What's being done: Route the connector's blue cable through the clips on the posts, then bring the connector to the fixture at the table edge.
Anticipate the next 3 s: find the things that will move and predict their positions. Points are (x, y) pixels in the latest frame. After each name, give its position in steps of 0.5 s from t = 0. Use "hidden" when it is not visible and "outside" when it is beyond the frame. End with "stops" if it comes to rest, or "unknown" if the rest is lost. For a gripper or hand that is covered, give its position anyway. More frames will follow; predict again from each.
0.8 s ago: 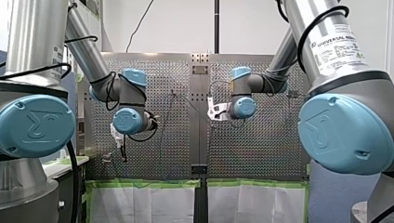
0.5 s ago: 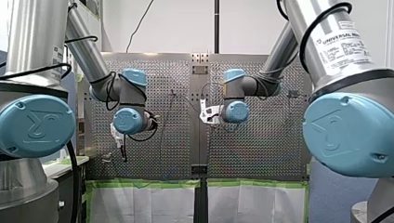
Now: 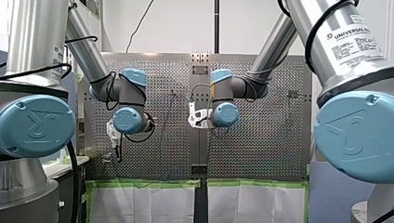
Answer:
robot's right gripper: (210, 121) (204, 126) stops

